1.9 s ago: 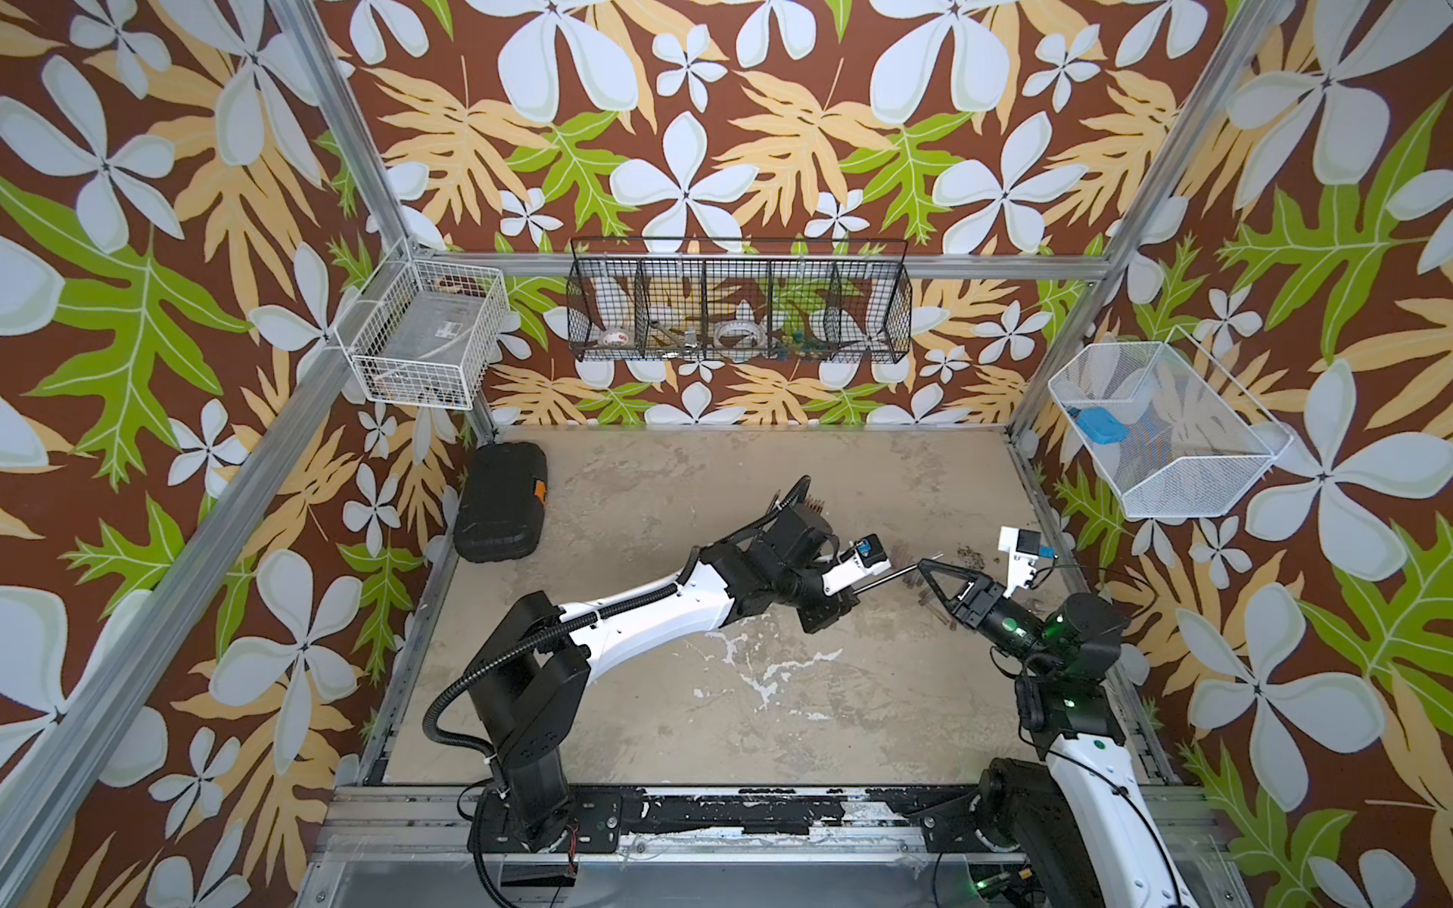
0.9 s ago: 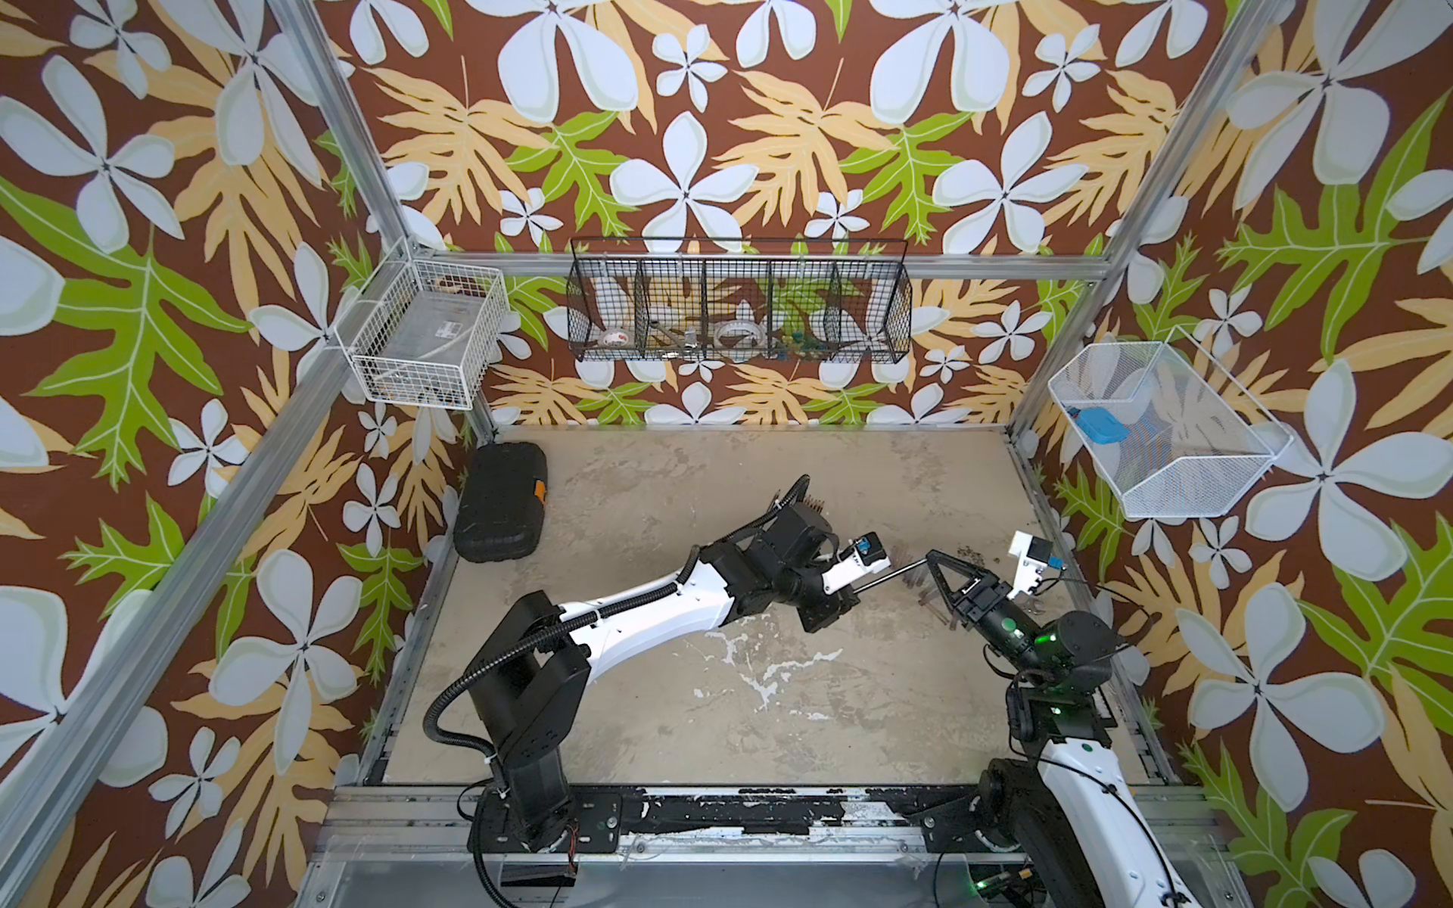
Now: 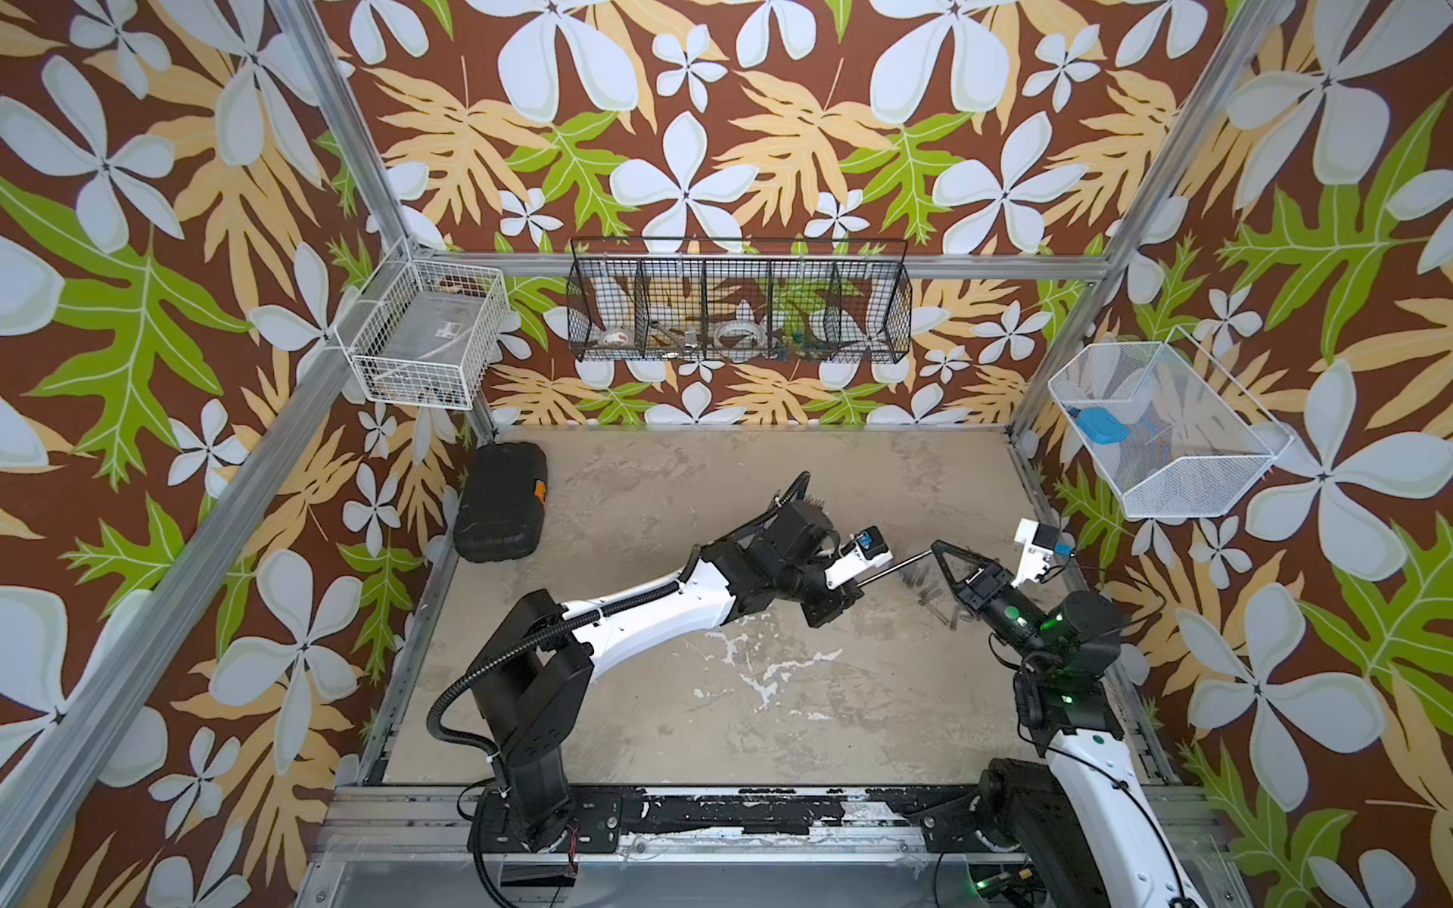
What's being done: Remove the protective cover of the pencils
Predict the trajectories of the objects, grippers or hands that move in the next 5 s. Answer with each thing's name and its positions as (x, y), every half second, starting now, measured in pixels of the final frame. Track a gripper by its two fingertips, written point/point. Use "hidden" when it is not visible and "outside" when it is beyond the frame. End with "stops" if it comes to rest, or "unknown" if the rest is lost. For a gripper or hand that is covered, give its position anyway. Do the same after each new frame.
dark pencil: (885, 570) (885, 574) (809, 506) (751, 476) (749, 498) (754, 517) (757, 525) (770, 527) stops
translucent pencil cap: (931, 549) (951, 545) (954, 573) (958, 583) (958, 583) (958, 583) (958, 583) (955, 585) (942, 605) (933, 594) (926, 583)
robot's left gripper: (859, 592)/(861, 597) (852, 596)/(855, 600) (789, 532)/(792, 535) (741, 508)/(745, 509) (742, 526)/(746, 527) (744, 529)/(748, 530) (741, 528)/(744, 529) (756, 533)/(759, 534) (764, 497)/(767, 498) stops
robot's right gripper: (937, 543)/(937, 544) (964, 532)/(964, 533) (956, 575)/(957, 575) (961, 584)/(962, 585) (960, 585)/(962, 585) (960, 585)/(962, 586) (960, 584)/(962, 585) (956, 586)/(957, 587) (948, 609)/(950, 610) (935, 576)/(936, 578) (929, 580)/(932, 583)

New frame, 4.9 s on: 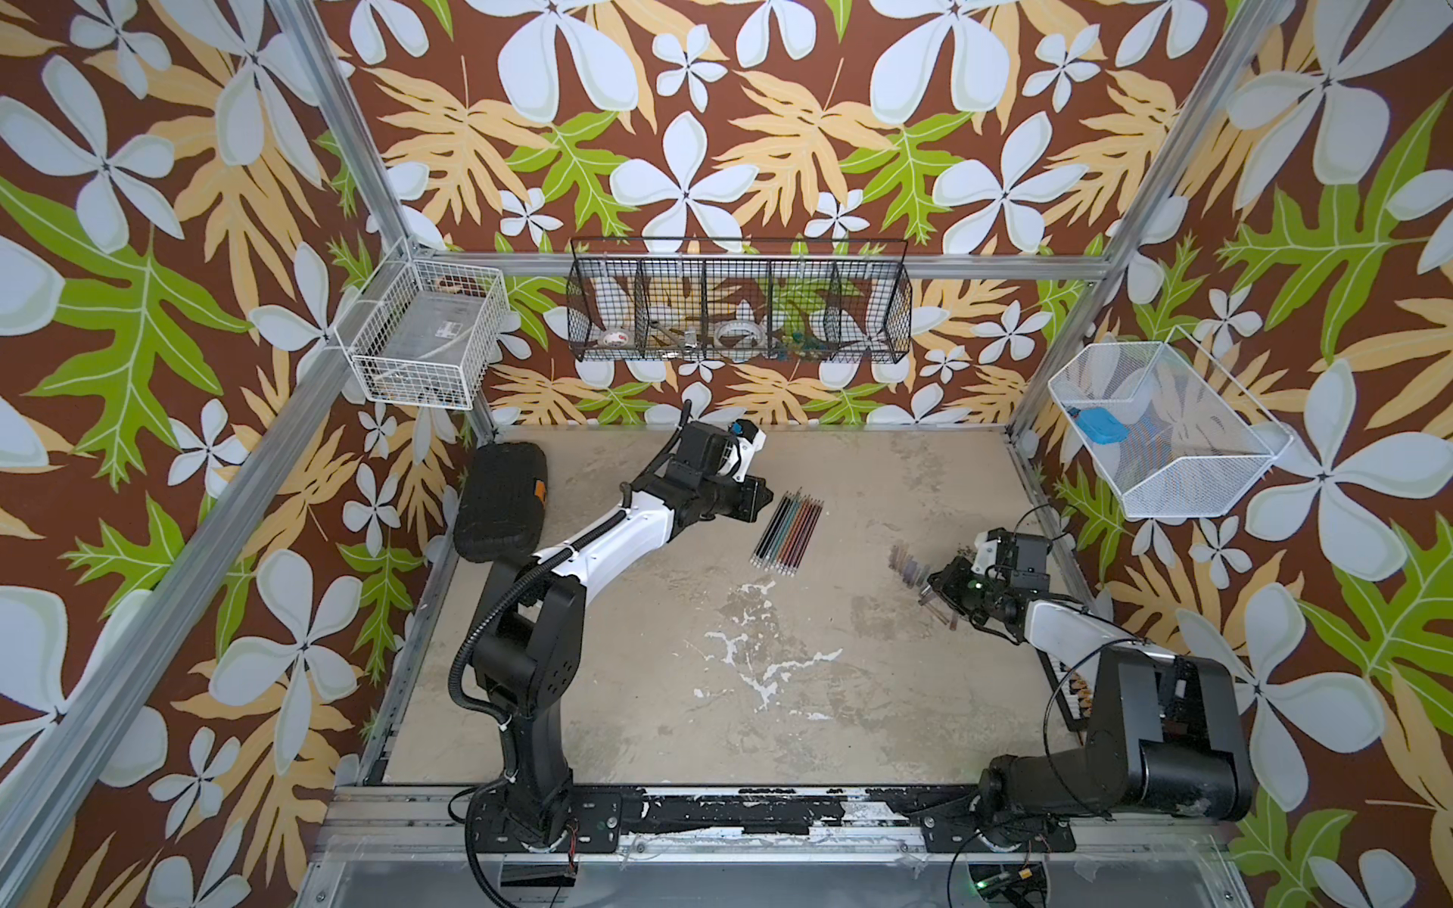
robot's left gripper: (769, 496)/(772, 496) (769, 496)/(772, 496) (739, 492)/(763, 498) (609, 519)/(666, 518) (568, 548)/(629, 545) (552, 548)/(613, 543) (535, 564)/(593, 552) (529, 565)/(586, 551) (546, 553)/(603, 549) stops
robot's right gripper: (930, 579)/(933, 582) (926, 578)/(932, 584) (935, 546)/(960, 557) (991, 580)/(1050, 609) (994, 560)/(1054, 588) (963, 560)/(1024, 576) (945, 562)/(1006, 572) (940, 545)/(1000, 555) (936, 554)/(993, 560) (918, 551)/(975, 550) (919, 550)/(975, 550)

